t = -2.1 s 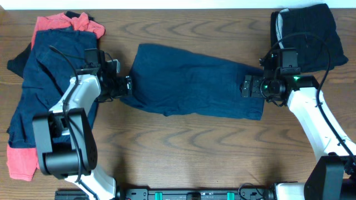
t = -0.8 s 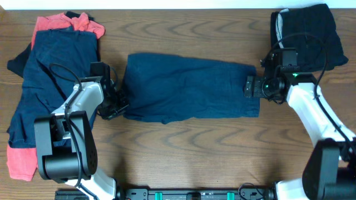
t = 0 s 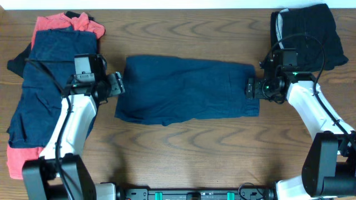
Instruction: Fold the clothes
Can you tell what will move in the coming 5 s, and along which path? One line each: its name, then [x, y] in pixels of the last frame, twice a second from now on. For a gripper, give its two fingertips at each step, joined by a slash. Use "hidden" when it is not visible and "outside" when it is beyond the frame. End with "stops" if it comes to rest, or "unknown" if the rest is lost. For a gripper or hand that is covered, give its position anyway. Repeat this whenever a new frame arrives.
navy blue shorts: [186, 89] [186, 89] [186, 89] [186, 89] [192, 90] [205, 88] [194, 88] [183, 87] [176, 88] [175, 88] [170, 89]
robot's left gripper: [102, 87]/[120, 82] [126, 91]/[130, 91] [126, 92]/[130, 92] [126, 92]/[130, 92] [127, 92]/[127, 92] [143, 95]/[143, 95] [148, 95]/[148, 95] [148, 94]/[148, 94] [145, 97]/[150, 97] [123, 90]/[133, 88] [112, 88]/[122, 84]
robot's right gripper: [247, 91]/[269, 93] [246, 91]/[268, 93] [243, 94]/[263, 96] [241, 91]/[256, 93] [246, 96]/[246, 96] [264, 80]/[264, 80] [230, 62]/[230, 62] [179, 68]/[179, 68] [169, 73]/[169, 73] [167, 73]/[167, 73] [143, 91]/[156, 84]

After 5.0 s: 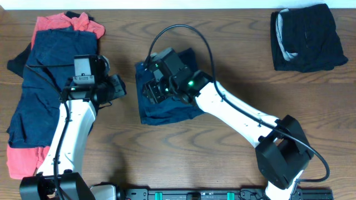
navy blue shorts: [170, 89] [172, 89] [175, 89] [204, 74] [212, 70] [212, 70] [218, 71] [229, 73] [225, 73] stops
robot's left gripper: [112, 88]/[122, 84] [108, 89]/[118, 84] [108, 89]/[119, 84] [108, 89]/[119, 84] [107, 89]/[117, 84] [107, 90]/[117, 85] stops
robot's right gripper: [143, 91]/[156, 84] [170, 90]/[182, 83] [179, 102]/[192, 95] [208, 84]/[225, 79] [192, 52]/[208, 49] [177, 67]/[193, 64] [187, 83]/[203, 79] [199, 86]/[219, 81] [193, 80]/[212, 78] [190, 85]/[205, 83] [204, 83]/[204, 83]

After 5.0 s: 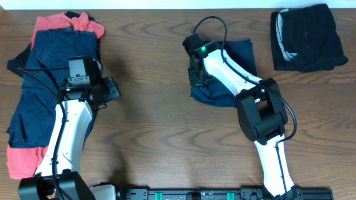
navy blue shorts: [224, 73] [237, 63] [253, 37] [318, 22] [344, 15] [345, 12] [334, 21] [309, 34] [304, 37] stops
robot's right gripper: [204, 83]/[204, 83] [222, 67]/[222, 66] [262, 27]/[262, 27] outside outside outside outside [304, 32]/[316, 29] [269, 38]/[296, 31] outside [307, 33]/[331, 36]

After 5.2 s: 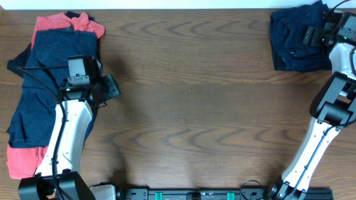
robot's left gripper: [105, 90]/[116, 85] [99, 92]/[122, 82] stops
robot's right gripper: [307, 33]/[331, 36] [318, 27]/[343, 31] outside [319, 29]/outside [312, 50]/outside [299, 65]/[344, 59] [269, 96]/[305, 89] [254, 114]/[286, 107] [259, 110]/[292, 105] [258, 113]/[290, 109] [259, 112]/[290, 109]

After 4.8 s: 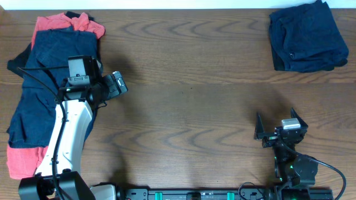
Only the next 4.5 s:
robot's left gripper: [99, 92]/[122, 82] [99, 93]/[122, 82] [97, 75]/[124, 72] [98, 95]/[129, 100] [99, 104]/[130, 110] [99, 107]/[130, 112] [100, 110]/[130, 114] stops

